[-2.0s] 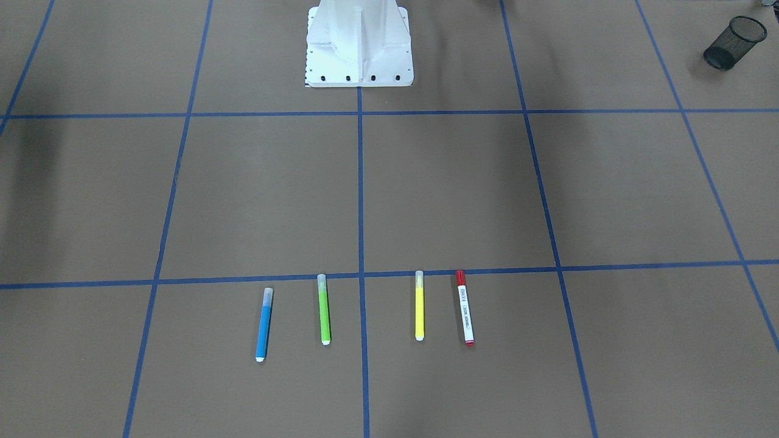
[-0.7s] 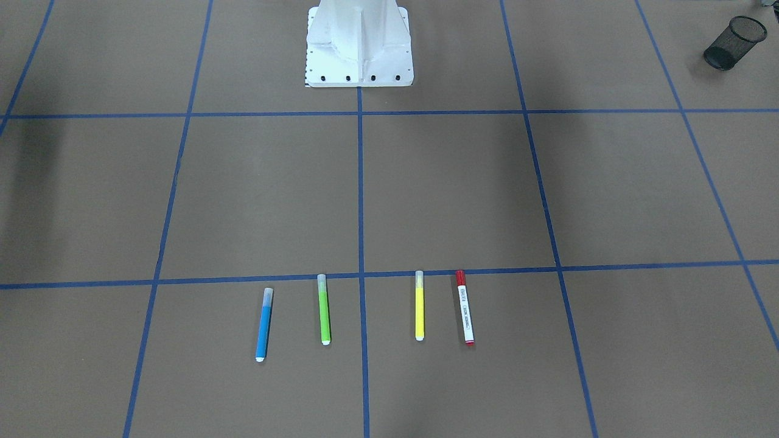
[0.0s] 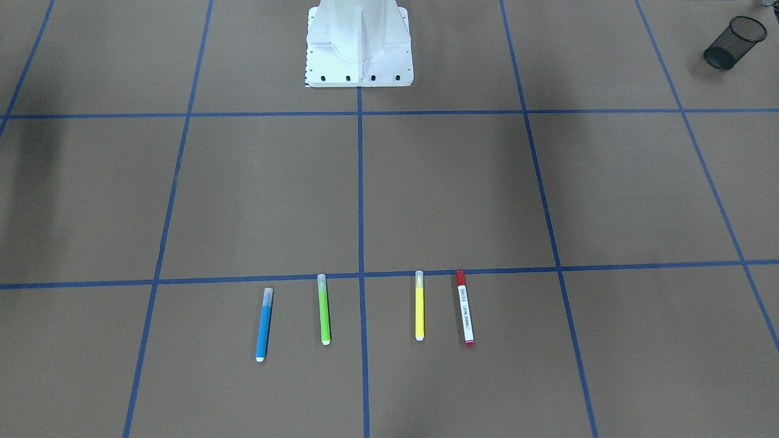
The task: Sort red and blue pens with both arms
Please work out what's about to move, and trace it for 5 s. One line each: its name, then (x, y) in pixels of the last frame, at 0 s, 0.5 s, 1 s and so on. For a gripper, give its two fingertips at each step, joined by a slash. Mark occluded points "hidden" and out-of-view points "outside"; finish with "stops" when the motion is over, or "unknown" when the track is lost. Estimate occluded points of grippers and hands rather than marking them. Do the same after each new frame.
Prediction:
robot's left gripper: outside/(773, 127) outside/(743, 131) (743, 158)/(700, 149) (663, 209)/(619, 195) (578, 262)/(533, 248) (521, 289)/(475, 283) (502, 319)/(457, 316) (494, 324)/(456, 323) (481, 324)/(451, 325) (477, 325)/(452, 325) (469, 326)/(460, 326)

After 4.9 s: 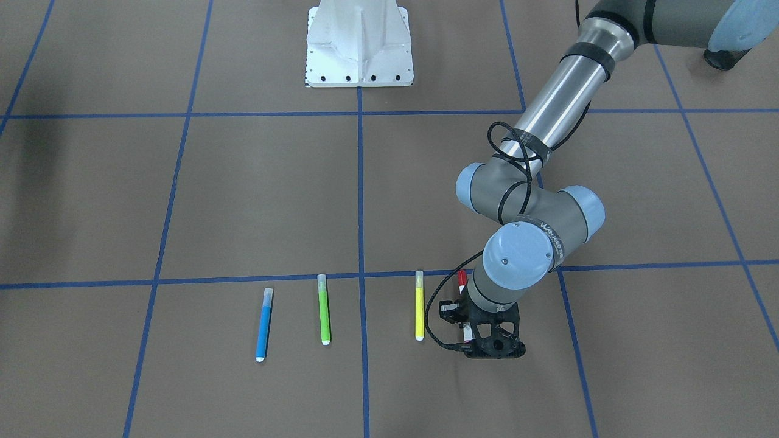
red and white marker: (466, 309) (462, 306) (533, 291) (611, 275) (683, 249) (749, 185) hidden hidden (773, 38) stops
robot's left gripper: (469, 326)/(460, 326) (467, 326)/(459, 326) (501, 302)/(493, 303) (609, 291)/(601, 291) (719, 250)/(712, 249) outside/(775, 192) outside outside outside outside/(776, 43) (776, 41)/(771, 41)

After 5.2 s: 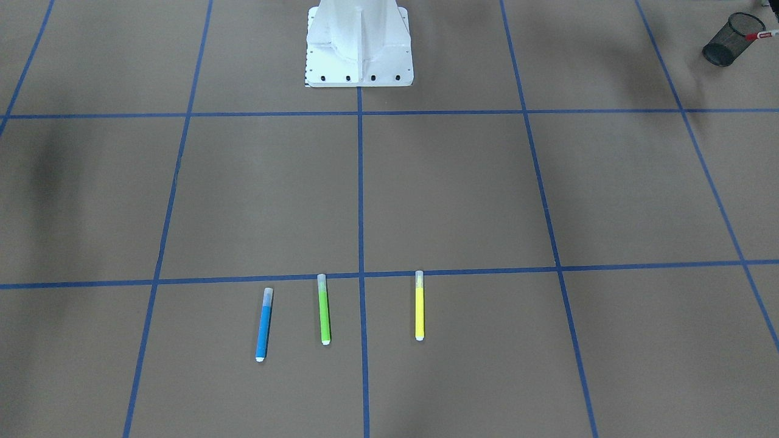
red and white marker: (767, 34) (770, 33) (767, 33) (760, 33) (752, 33) (746, 35) stops
robot's left gripper: (778, 41)/(773, 41) outside (774, 35)/(769, 36) (777, 34)/(772, 35) (764, 33)/(759, 34) (766, 29)/(752, 34) outside/(771, 33) outside outside outside outside
robot's right gripper: outside outside outside outside outside outside outside (17, 218)/outside (103, 271)/(50, 281) (199, 316)/(148, 319) (257, 337)/(210, 337)

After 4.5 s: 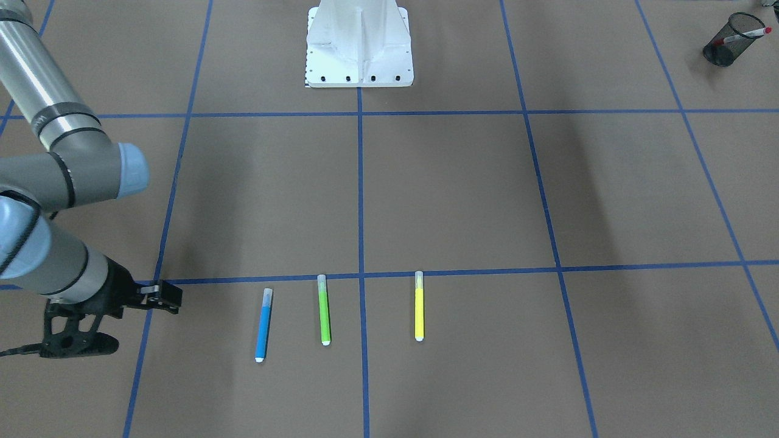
blue pen: (264, 325) (264, 325) (264, 325) (264, 325) (266, 326) (256, 325) (151, 317) (46, 310) hidden hidden hidden
robot's right gripper: (198, 315)/(147, 319) (256, 337)/(210, 337) (277, 341)/(235, 341) (276, 339)/(241, 339) (272, 338)/(250, 338) (269, 342)/(261, 342) (192, 346)/(183, 345) (23, 322)/(14, 322) outside outside outside

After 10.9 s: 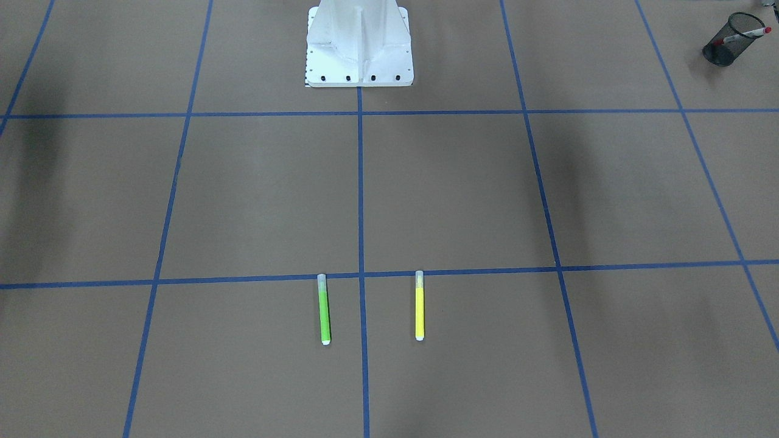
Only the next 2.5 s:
robot's left gripper: outside/(774, 203) outside/(772, 193) outside/(767, 183) stops

